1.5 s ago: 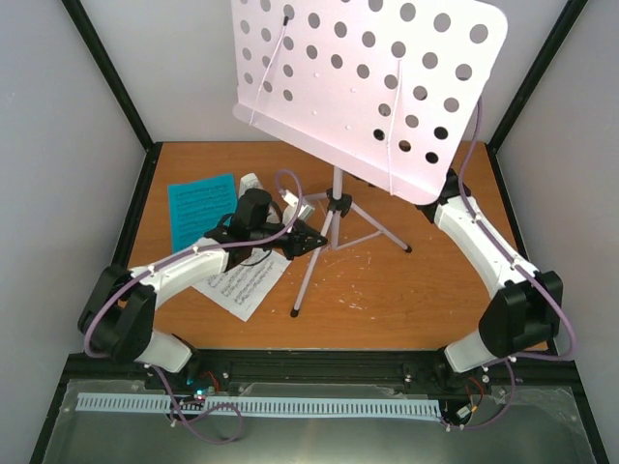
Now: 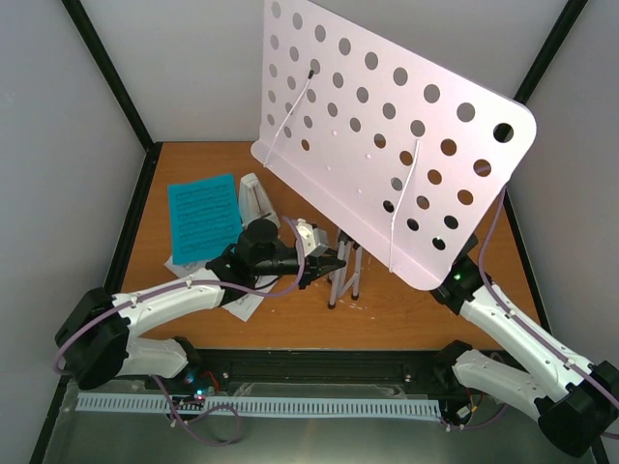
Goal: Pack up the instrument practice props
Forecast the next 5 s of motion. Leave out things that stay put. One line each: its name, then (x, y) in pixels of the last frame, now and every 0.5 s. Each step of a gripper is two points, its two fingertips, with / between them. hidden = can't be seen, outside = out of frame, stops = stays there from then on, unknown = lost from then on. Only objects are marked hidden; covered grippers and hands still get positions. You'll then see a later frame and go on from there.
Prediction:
pale pink perforated music stand: (386, 157) (389, 161) (391, 164) (404, 162) (436, 162) (441, 154) (433, 155) (408, 189) (387, 209) (373, 228) (361, 220)
robot's left gripper: (343, 255)/(344, 260) (329, 249)/(337, 271) (339, 247)/(350, 280) (351, 248)/(360, 275) (366, 250)/(372, 269) (370, 254)/(373, 269) (340, 272)/(345, 284) (310, 290)/(317, 299) (301, 297)/(309, 304) (295, 295)/(303, 300) (294, 292)/(303, 296)
robot's right gripper: (337, 208)/(341, 200) (334, 216)/(338, 208) (337, 216)/(341, 208) (346, 210)/(351, 203) (369, 206)/(376, 200) (374, 201)/(381, 197) (363, 200)/(369, 197) (352, 221)/(357, 222) (345, 234)/(349, 236) (341, 240)/(347, 244) (340, 247)/(356, 253)

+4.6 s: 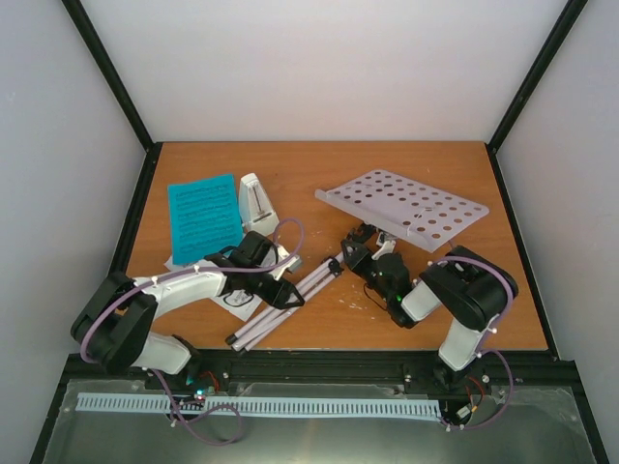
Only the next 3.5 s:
pale pink perforated music stand: (371, 230) (359, 218) (344, 204) stops
robot's left gripper: (294, 295)/(303, 300) (294, 290)/(303, 294) (289, 276)/(300, 279) (293, 267)/(304, 271) (300, 238)/(318, 247) (300, 138)/(325, 156) (128, 181)/(158, 166) (139, 227)/(170, 213)
robot's right gripper: (341, 243)/(347, 247) (341, 249)/(357, 255) (350, 244)/(372, 249) (386, 213)/(419, 218) (385, 211)/(420, 215) (393, 159)/(430, 162) (441, 190)/(477, 199) (434, 214)/(469, 220)

